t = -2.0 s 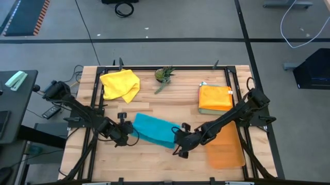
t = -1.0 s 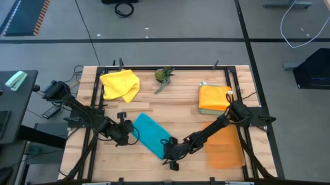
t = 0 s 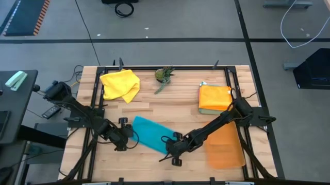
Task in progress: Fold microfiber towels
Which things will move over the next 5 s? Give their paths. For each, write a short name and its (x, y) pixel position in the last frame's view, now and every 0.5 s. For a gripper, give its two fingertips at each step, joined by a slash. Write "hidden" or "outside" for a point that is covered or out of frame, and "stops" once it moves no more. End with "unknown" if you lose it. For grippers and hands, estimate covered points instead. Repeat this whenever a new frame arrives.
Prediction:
robot's left gripper: (132, 135)/(132, 135) (131, 135)/(131, 136) (131, 135)/(131, 136) (131, 135)/(131, 136) (131, 136)/(131, 136) (130, 139)/(130, 139) (131, 143)/(131, 143) (130, 144)/(130, 144) stops
robot's right gripper: (170, 151)/(170, 151) (172, 143)/(173, 143) (173, 147)/(173, 147) (175, 147)/(175, 147) (176, 145)/(176, 145) (177, 142)/(177, 142) (177, 141)/(177, 141) (177, 141)/(177, 141) (178, 142)/(178, 142) (176, 143)/(176, 143) (174, 147)/(174, 147)

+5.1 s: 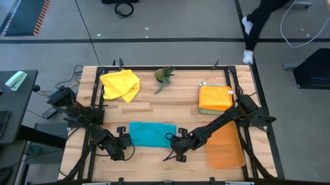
robot's left gripper: (129, 143)/(129, 143) (127, 143)/(127, 144) (127, 143)/(126, 147) (132, 140)/(131, 144) (133, 143)/(133, 143) (132, 143)/(132, 144) (133, 143)/(132, 144) (132, 143)/(132, 144) (132, 143)/(132, 144) (133, 143)/(133, 144) (135, 138)/(135, 140)
robot's right gripper: (174, 147)/(174, 147) (175, 147)/(175, 147) (175, 146)/(175, 146) (175, 146)/(175, 146) (174, 146)/(174, 146) (174, 145)/(174, 141) (170, 129)/(170, 129) (174, 126)/(174, 126) (173, 126)/(173, 126) (172, 144)/(172, 144) (172, 143)/(172, 143)

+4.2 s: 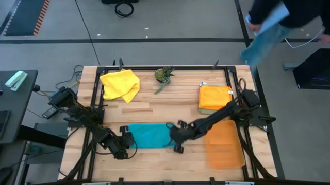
teal microfiber towel: (152, 136) (152, 136) (152, 137) (152, 138) (154, 137) (155, 136) (157, 135) (157, 138) (158, 141) (158, 141) (157, 137)
robot's left gripper: (133, 144)/(133, 144) (133, 144)/(132, 145) (135, 131)/(135, 131) (132, 132)/(132, 133) (132, 152)/(131, 153) (137, 141)/(137, 142) (136, 146)/(136, 146) (142, 164)/(142, 165) (150, 153)/(150, 153) (149, 151)/(149, 151) (152, 145)/(152, 145)
robot's right gripper: (172, 138)/(172, 138) (173, 144)/(173, 144) (171, 142)/(171, 142) (174, 138)/(174, 138) (175, 124)/(175, 124) (164, 143)/(164, 143) (155, 152)/(155, 152) (162, 163)/(162, 163) (159, 163)/(159, 163) (166, 136)/(167, 136) (165, 123)/(165, 123)

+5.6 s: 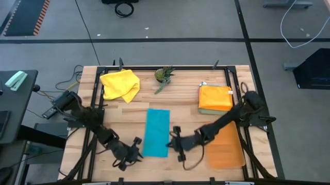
teal microfiber towel: (157, 133) (157, 133) (157, 133) (157, 133) (156, 133) (156, 133) (155, 134) (152, 138) stops
robot's left gripper: (143, 158)/(142, 161) (144, 155)/(141, 161) (144, 155)/(142, 161) (145, 156)/(142, 162) (144, 154)/(141, 160) (144, 152)/(141, 157) (143, 153)/(142, 154) (140, 159)/(140, 159) (140, 161)/(140, 161) (141, 158)/(141, 158) (141, 158)/(141, 158)
robot's right gripper: (166, 144)/(166, 144) (163, 159)/(162, 153) (164, 162)/(162, 155) (166, 162)/(164, 155) (166, 161)/(165, 155) (166, 159)/(165, 154) (164, 155)/(164, 154) (165, 159)/(165, 157) (163, 163)/(162, 160) (164, 169)/(161, 160) (163, 165)/(162, 159)

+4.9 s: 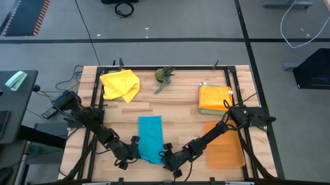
teal microfiber towel: (151, 140) (152, 141) (151, 143) (151, 143) (152, 137) (153, 131) (153, 129) stops
robot's left gripper: (141, 158)/(141, 158) (141, 158)/(141, 158) (138, 169)/(138, 169) (137, 140)/(137, 140) (140, 130)/(140, 130) (142, 122)/(142, 123) (143, 116)/(143, 119) (144, 119)/(144, 122) (146, 122)/(146, 122) (148, 118)/(148, 118) (146, 116)/(146, 118)
robot's right gripper: (164, 166)/(162, 159) (162, 160)/(162, 159) (162, 168)/(162, 168) (155, 141)/(155, 141) (157, 130)/(157, 130) (162, 122)/(162, 122) (161, 121)/(162, 119) (157, 127)/(160, 121) (158, 133)/(158, 133) (163, 133)/(163, 133) (162, 132)/(162, 132)

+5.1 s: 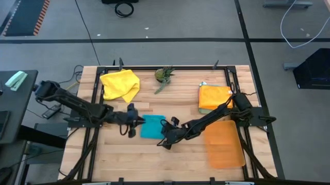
robot's left gripper: (145, 120)/(146, 122) (150, 131)/(150, 132) (150, 131)/(150, 132) (152, 122)/(152, 122) (148, 114)/(148, 114) (148, 111)/(148, 112) (147, 123)/(147, 123) (147, 117)/(147, 117) (144, 124)/(144, 125) (149, 139)/(149, 139) (149, 126)/(149, 126)
robot's right gripper: (162, 132)/(162, 132) (161, 121)/(161, 121) (162, 115)/(162, 115) (161, 113)/(161, 113) (160, 130)/(160, 130) (161, 123)/(161, 123) (160, 123)/(160, 123) (157, 129)/(157, 129) (164, 130)/(164, 130) (168, 119)/(168, 119) (165, 128)/(165, 128)

